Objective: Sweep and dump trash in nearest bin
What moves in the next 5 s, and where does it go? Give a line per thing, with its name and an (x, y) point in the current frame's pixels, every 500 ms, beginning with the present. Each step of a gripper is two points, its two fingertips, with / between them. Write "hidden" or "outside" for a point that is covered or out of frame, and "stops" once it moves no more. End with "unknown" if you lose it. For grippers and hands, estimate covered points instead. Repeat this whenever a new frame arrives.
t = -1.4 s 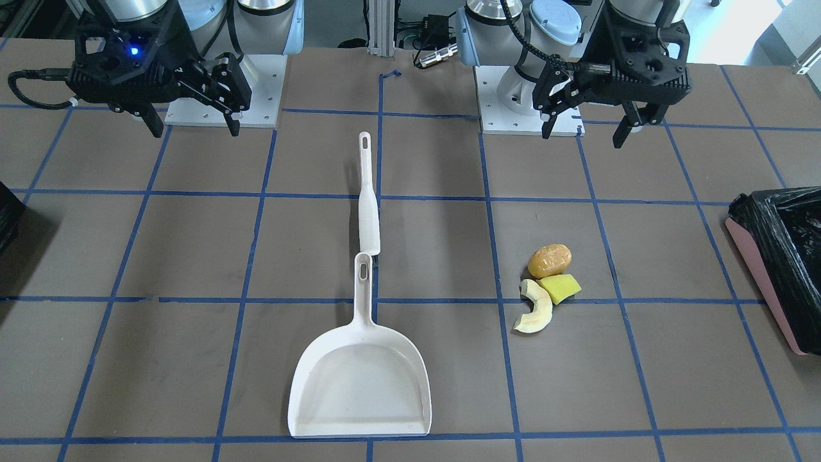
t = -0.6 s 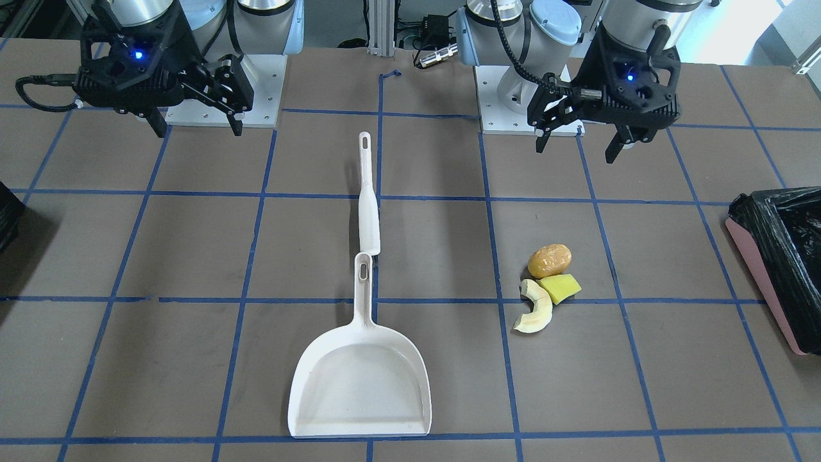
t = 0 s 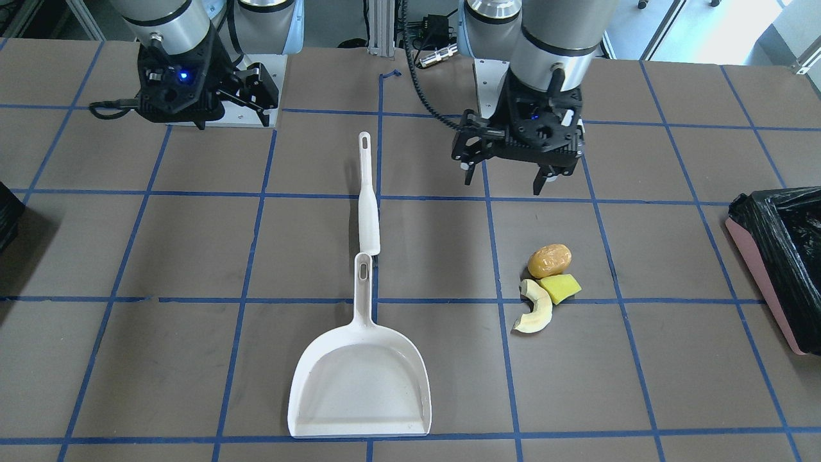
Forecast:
robot's left gripper: (534, 190)/(472, 181) (467, 221)/(409, 212) (428, 264)/(373, 259) (395, 272)/(344, 271) (376, 270)/(328, 266) (373, 271)/(333, 268) (368, 268)/(343, 266) (358, 265)/(353, 265) (361, 264)/(344, 263) (374, 262)/(328, 258) (367, 263)/(334, 260)
robot's right gripper: (263, 124)/(204, 125) (283, 103)/(233, 104) (283, 105)/(235, 102) (286, 106)/(242, 101) (307, 113)/(264, 109) (319, 122)/(277, 116) (343, 144)/(301, 139) (360, 152)/(320, 149) (368, 152)/(328, 151) (376, 156)/(339, 156) (376, 156)/(343, 157)

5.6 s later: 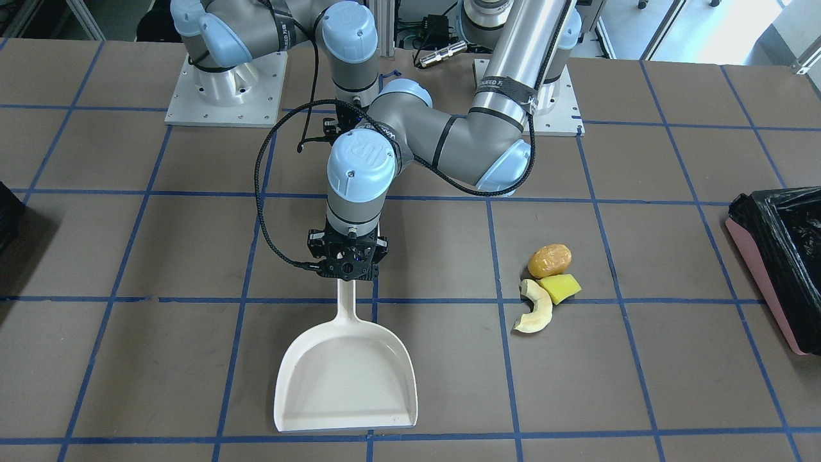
white dustpan: (346, 367) (346, 366) (346, 366) (346, 367) (346, 367) (341, 366) (364, 384) (406, 392) (497, 370) (587, 347) (630, 295)
white hand brush: hidden hidden hidden hidden hidden (371, 196) (361, 193) (349, 198) (330, 220) (313, 243) (335, 253)
robot's left gripper: (349, 261)/(341, 261) (353, 259)/(336, 258) (368, 258)/(322, 255) (364, 259)/(325, 257) (357, 259)/(326, 258) (349, 259)/(332, 258) (355, 257)/(337, 255) (419, 287)/(399, 285) (542, 297)/(521, 291) (659, 249)/(640, 237) (733, 226)/(719, 210)
robot's right gripper: (378, 154)/(349, 155) (378, 153)/(353, 155) (376, 154)/(358, 154) (375, 154)/(357, 155) (374, 154)/(359, 155) (372, 154)/(360, 154) (368, 151)/(356, 151) (353, 151)/(341, 151) (333, 168)/(320, 166) (331, 187)/(318, 185) (346, 194)/(332, 193)

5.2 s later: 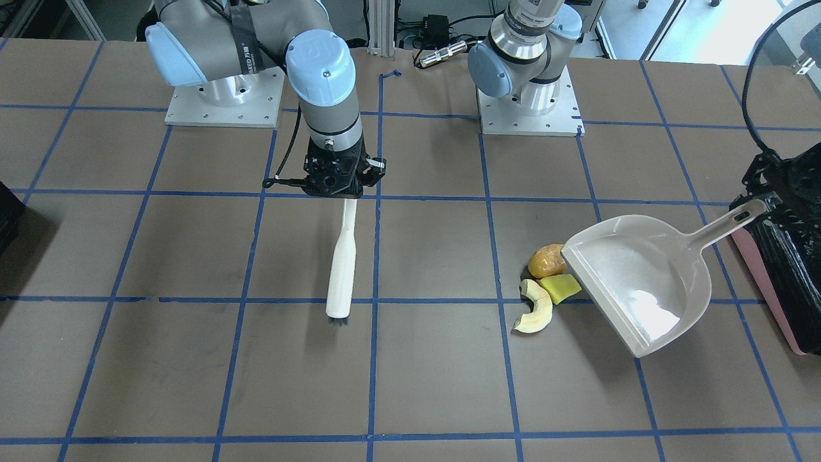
white hand brush: (344, 257) (363, 259) (390, 245) (421, 220) (450, 220) (475, 223) (485, 229) (495, 235) (507, 241) (524, 249) (541, 255)
brown potato: (549, 261) (549, 261) (549, 261) (549, 261) (549, 261) (549, 261) (549, 261) (549, 261) (550, 261) (557, 261) (568, 262)
yellow sponge piece: (559, 287) (559, 287) (559, 287) (559, 287) (559, 287) (559, 287) (559, 287) (559, 287) (560, 288) (567, 290) (578, 292)
robot's left gripper: (746, 222)/(734, 206) (750, 229)/(743, 212) (749, 251)/(743, 235) (745, 264)/(738, 248) (743, 266)/(736, 250) (741, 267)/(735, 251) stops
robot's right gripper: (357, 194)/(343, 193) (378, 197)/(364, 197) (388, 192)/(375, 192) (425, 164)/(412, 164) (463, 161)/(451, 160) (488, 169)/(476, 167) (508, 179)/(495, 176) (518, 188)/(505, 184) (526, 187)/(514, 184) (528, 192)/(516, 189) (547, 201)/(535, 199)

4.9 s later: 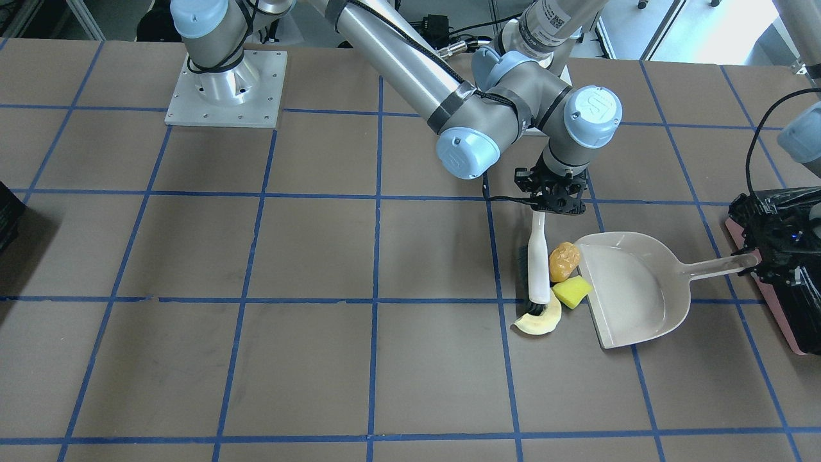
white dustpan: (639, 285) (639, 285) (639, 285) (638, 285) (637, 286) (635, 286) (635, 286) (635, 286) (635, 286) (658, 275) (679, 265)
white hand brush: (538, 255) (556, 252) (574, 248) (574, 259) (553, 286) (532, 313) (543, 303) (555, 292) (567, 280) (472, 301) (382, 315)
brown potato: (563, 262) (587, 263) (611, 264) (623, 264) (621, 264) (620, 264) (621, 262) (622, 259) (623, 256) (641, 245) (656, 234)
yellow sponge piece: (572, 291) (600, 295) (628, 299) (642, 302) (641, 302) (640, 302) (645, 300) (650, 298) (655, 295) (680, 284) (701, 272)
pale curved melon slice: (541, 313) (561, 317) (580, 321) (590, 323) (590, 323) (590, 323) (604, 316) (619, 309) (633, 301) (658, 290) (678, 280)
robot's left gripper: (739, 272)/(733, 256) (739, 272)/(733, 256) (739, 272)/(733, 256) (739, 272)/(733, 256) (738, 273)/(732, 257) (737, 273)/(730, 257) (736, 274)/(730, 258) (736, 274)/(730, 258) (736, 274)/(730, 258) (752, 268)/(745, 252) (806, 239)/(798, 221)
robot's right gripper: (543, 199)/(531, 198) (565, 203)/(552, 204) (559, 197)/(548, 202) (541, 188)/(530, 194) (526, 200)/(512, 202) (528, 235)/(514, 236) (550, 229)/(537, 232) (554, 213)/(544, 220) (542, 212)/(530, 218) (477, 228)/(463, 230) (386, 228)/(371, 228)

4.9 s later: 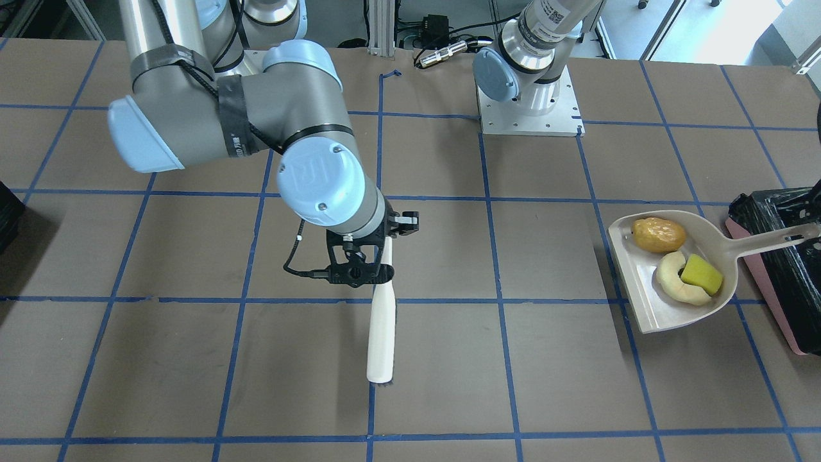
white dustpan: (680, 266) (675, 261) (671, 257) (666, 253) (671, 258) (689, 254) (712, 248) (749, 242) (786, 237) (820, 231) (820, 226)
white hand brush: (382, 322) (382, 288) (381, 253) (381, 218) stops
brown potato: (658, 235) (646, 230) (634, 226) (622, 221) (624, 225) (639, 222) (661, 218) (709, 221) (758, 223) (805, 226) (817, 224)
yellow sponge piece: (702, 273) (697, 269) (692, 264) (687, 260) (694, 261) (712, 254) (731, 246) hidden hidden hidden hidden
pale curved melon slice: (679, 281) (674, 277) (669, 273) (664, 269) (672, 271) (691, 266) (711, 259) hidden hidden hidden hidden
robot's left gripper: (796, 246)/(789, 228) (814, 221)/(806, 204) (790, 219)/(782, 201) (777, 223)/(767, 205) (782, 220)/(770, 203) (799, 207)/(786, 190) outside/(807, 172) outside outside outside outside
robot's right gripper: (396, 233)/(381, 233) (394, 190)/(379, 190) (384, 173)/(371, 173) (384, 163)/(371, 163) stops

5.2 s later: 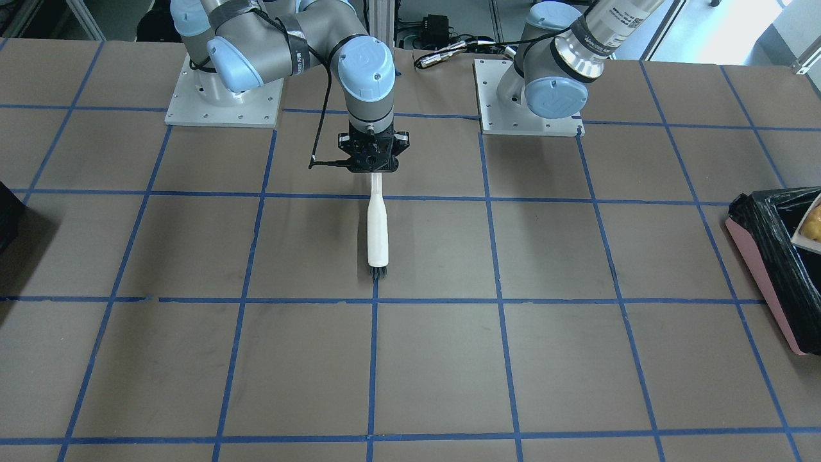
white dustpan: (820, 225) (820, 202) (820, 189) (820, 183) (820, 200) (802, 230) (765, 273) (691, 310) (586, 342) (481, 375) (426, 391)
brown potato: (820, 223) (820, 203) (804, 215) (789, 229) stops
robot's left gripper: outside outside outside outside outside outside outside (795, 218)/(772, 203) (633, 280)/(612, 265) (524, 302)/(503, 289) (467, 302)/(446, 292)
robot's right gripper: (381, 162)/(369, 162) (385, 162)/(366, 162) (392, 162)/(362, 162) (405, 168)/(365, 170) (400, 178)/(353, 179) (359, 197)/(305, 199) (284, 172)/(220, 171) (254, 148)/(186, 146) stops

